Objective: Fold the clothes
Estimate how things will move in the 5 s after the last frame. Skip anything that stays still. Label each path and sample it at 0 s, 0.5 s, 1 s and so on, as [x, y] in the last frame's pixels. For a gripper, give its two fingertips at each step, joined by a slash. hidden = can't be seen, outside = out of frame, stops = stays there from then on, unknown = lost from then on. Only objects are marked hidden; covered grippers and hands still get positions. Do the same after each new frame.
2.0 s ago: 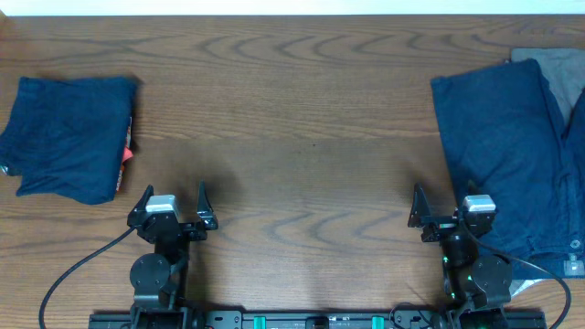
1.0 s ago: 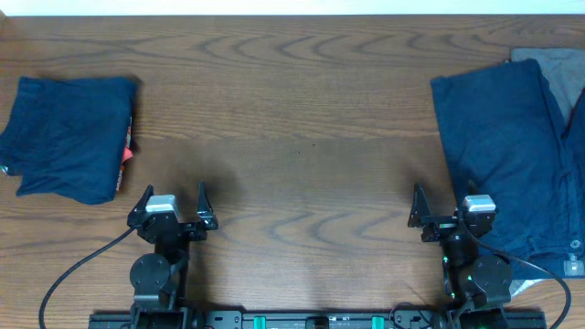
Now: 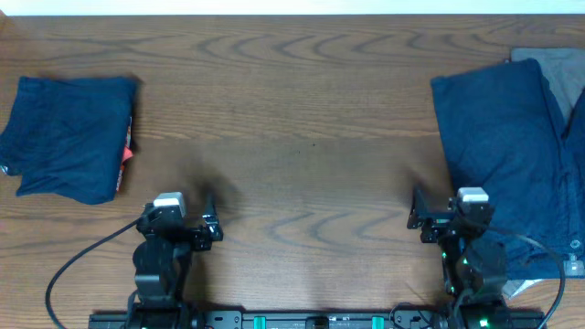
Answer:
dark blue shorts: [525, 166] [525, 166] [525, 166] [525, 166] [524, 164] [518, 152] [485, 144] [430, 139] [420, 141] [416, 140] [391, 138]
gray shorts: [530, 163] [530, 163] [530, 163] [530, 163] [530, 163] [529, 162] [522, 158] [514, 154] [512, 155] [507, 157] [483, 164]
robot's left gripper: [167, 202]/[212, 199] [173, 200]/[218, 197] [187, 215]/[228, 210] [187, 215]/[229, 210] [188, 215]/[229, 210] [188, 213]/[229, 209] [188, 200]/[229, 195] [188, 192]/[229, 186] [205, 199]/[240, 181] [268, 201]/[302, 190] [327, 198]/[346, 195]
robot's right gripper: [416, 187]/[464, 186] [427, 161]/[474, 165] [437, 143]/[480, 149] [445, 155]/[471, 157] [461, 157]/[461, 157] [513, 73]/[513, 73] [424, 70]/[424, 70] [342, 88]/[347, 87] [356, 108]/[398, 104] [425, 131]/[471, 141] [436, 138]/[482, 150]

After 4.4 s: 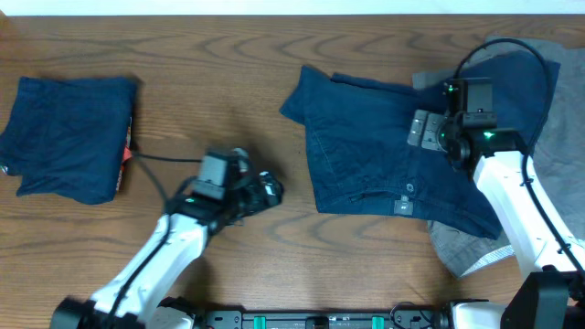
dark blue shorts: [420, 141] [396, 139] [372, 137] [345, 137] [314, 146] [293, 146] [272, 146] [288, 157] [282, 161] [278, 164] [278, 164]
gray shorts: [512, 155] [488, 163] [464, 170] [442, 176] [428, 177] [411, 173] [395, 170] [483, 170] [494, 178] [503, 185] [504, 183]
robot's left gripper: [253, 202]/[287, 189] [318, 196]/[347, 190] [305, 203]/[306, 203] [249, 140]/[250, 139] [167, 134]/[168, 134] [155, 135]/[156, 135] [155, 136]/[156, 135] [156, 138]/[157, 137] [156, 140]/[157, 140] stops
robot's right gripper: [419, 127]/[465, 135] [436, 137]/[482, 149] [437, 139]/[483, 151] [436, 148]/[481, 158] [419, 189]/[437, 192] [389, 191]/[405, 192] [368, 181]/[385, 180] [496, 183]/[512, 196] [524, 189]/[544, 218] [444, 145]/[461, 148] [447, 141]/[461, 144]

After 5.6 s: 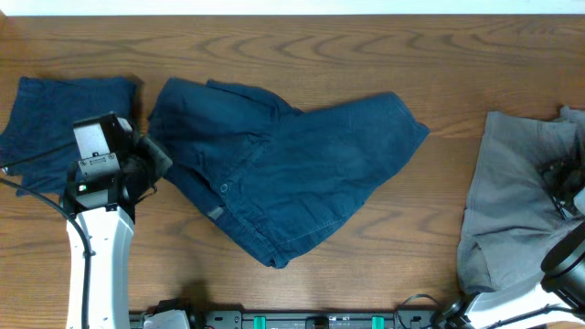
dark blue shorts: [278, 164] [282, 168] [286, 171] [294, 178] [314, 196] [318, 197] [318, 197] [318, 197] [319, 190] [323, 161] [323, 150]
robot's left gripper: [161, 159]/[162, 159] [192, 233]/[193, 232] [215, 229]/[215, 229] [214, 205]/[215, 204] [198, 158]/[199, 158] [196, 173]/[197, 172] [197, 180]/[198, 180] [198, 181]/[199, 181] [197, 181]/[199, 180] [197, 132]/[198, 131] [186, 140]/[221, 124]
robot's right gripper: [553, 167]/[569, 195] [410, 88]/[438, 90] [331, 124]/[367, 111] [367, 163]/[399, 158] [382, 237]/[419, 235] [351, 135]/[393, 130] [319, 123]/[351, 112] [291, 110]/[318, 98] [314, 108]/[314, 108] [415, 58]/[421, 60] [418, 79]/[437, 83]

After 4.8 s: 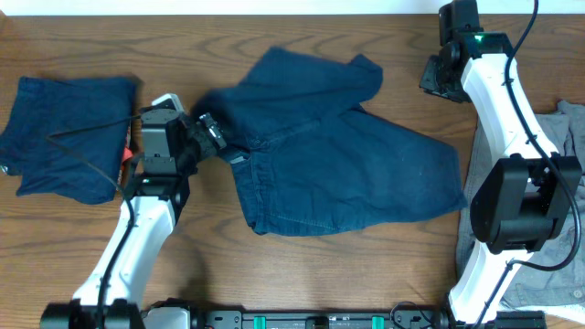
dark blue shorts: [324, 151] [322, 148] [312, 165] [298, 194] [298, 193] [309, 191] [321, 194] [320, 194] [316, 195] [308, 198] [299, 200]
robot's left gripper: [184, 135]/[217, 119] [220, 172]/[253, 158] [263, 223]/[264, 222] [224, 263]/[225, 262] [223, 260]/[224, 260] [229, 241]/[230, 241] [230, 240]/[231, 239] [215, 187]/[243, 176] [233, 156]/[259, 149] [260, 157]/[261, 157] [226, 151]/[226, 151]
robot's right gripper: [437, 87]/[450, 91] [398, 75]/[418, 76] [393, 76]/[413, 77] [365, 94]/[384, 94] [356, 113]/[356, 113] [430, 93]/[430, 93] [444, 139]/[453, 142] [441, 131]/[452, 133] [439, 130]/[450, 133] [439, 130]/[450, 133] [420, 110]/[436, 113]

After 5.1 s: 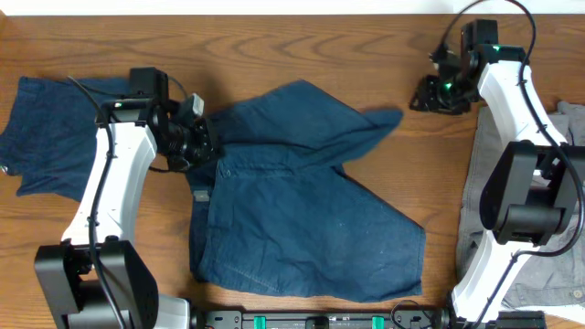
dark blue shorts: [297, 201] [295, 206] [294, 207] [294, 207] [303, 211] [322, 203] [322, 203] [322, 203] [322, 203] [316, 209] [315, 210]
robot's left gripper: [222, 157]/[223, 157] [218, 185]/[219, 185] [216, 185]/[217, 185] [215, 185]/[216, 184] [216, 183]/[217, 183] [215, 183]/[216, 182] stops
robot's right gripper: [408, 103]/[426, 105] [376, 92]/[398, 91] [355, 105]/[372, 105] [361, 120]/[366, 121] [411, 136]/[411, 136] [438, 124]/[443, 125] [440, 96]/[461, 100] [372, 110]/[392, 107] [376, 113]/[376, 113] [313, 149]/[320, 145] [313, 130]/[328, 122]

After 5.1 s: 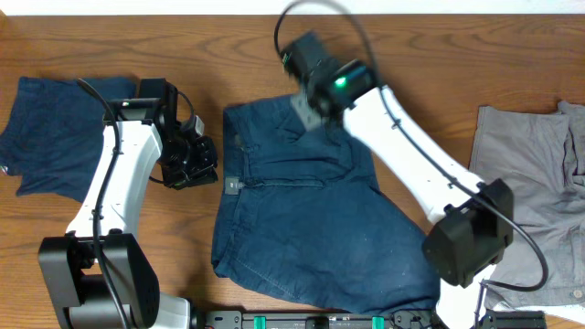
robot's right gripper: [306, 100]/[324, 89] [307, 73]/[331, 60] [330, 91]/[350, 87] [355, 106]/[357, 106] [351, 99]/[370, 96] [344, 102]/[363, 98] [358, 100]/[358, 100] [318, 192]/[324, 187] [320, 149]/[338, 137] [323, 212]/[346, 196] [320, 201]/[341, 188]

